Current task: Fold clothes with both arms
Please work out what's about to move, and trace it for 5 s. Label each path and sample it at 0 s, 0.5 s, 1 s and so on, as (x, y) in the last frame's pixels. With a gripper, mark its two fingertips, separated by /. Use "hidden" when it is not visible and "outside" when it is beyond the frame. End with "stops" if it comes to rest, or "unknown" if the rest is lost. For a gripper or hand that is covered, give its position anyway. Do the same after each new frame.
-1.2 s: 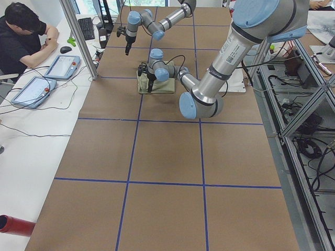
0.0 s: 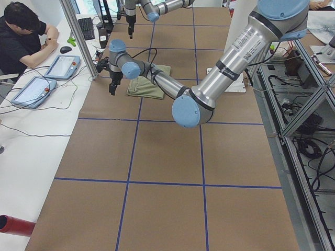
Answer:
robot's left gripper: (115, 94)/(120, 84) (97, 114)/(109, 104) (107, 153)/(119, 138) (125, 178)/(134, 160) (132, 180)/(137, 160) (133, 182)/(138, 162) (137, 182)/(142, 163) stops
robot's right gripper: (131, 43)/(133, 37) (138, 14)/(137, 9) (157, 4)/(156, 0) (169, 3)/outside stops

